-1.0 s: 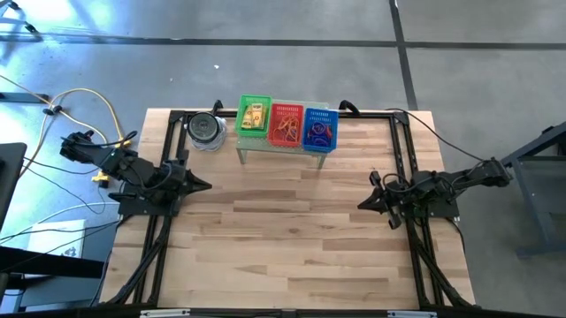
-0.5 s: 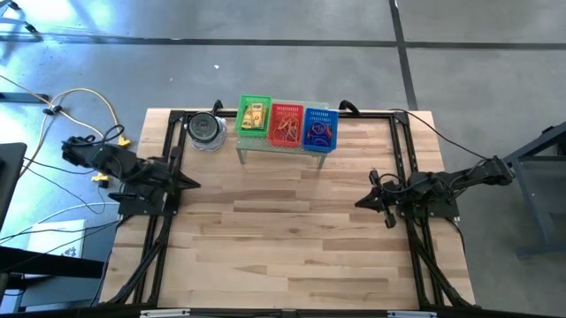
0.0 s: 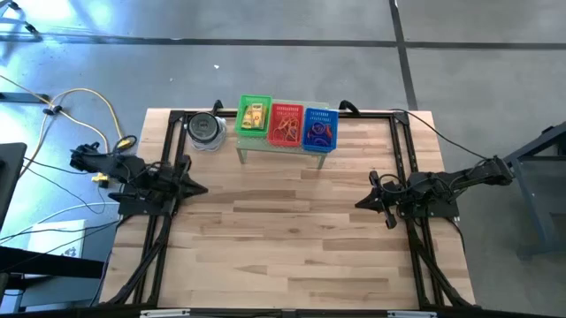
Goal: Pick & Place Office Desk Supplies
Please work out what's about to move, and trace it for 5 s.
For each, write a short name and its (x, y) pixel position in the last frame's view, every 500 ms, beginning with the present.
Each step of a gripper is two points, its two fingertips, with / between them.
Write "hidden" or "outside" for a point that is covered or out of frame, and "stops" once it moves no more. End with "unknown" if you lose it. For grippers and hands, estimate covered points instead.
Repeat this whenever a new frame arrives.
robot's left gripper: (208, 190)/(208, 190) (213, 216)/(213, 216) (207, 218)/(207, 218) (215, 209)/(215, 209) (220, 197)/(220, 197) stops
robot's right gripper: (354, 206)/(354, 206) (354, 206)/(354, 206) (354, 206)/(354, 206) (354, 206)/(354, 206) (354, 206)/(354, 206) (354, 205)/(354, 205) (354, 203)/(354, 203) (352, 196)/(352, 196) (351, 183)/(351, 183) stops

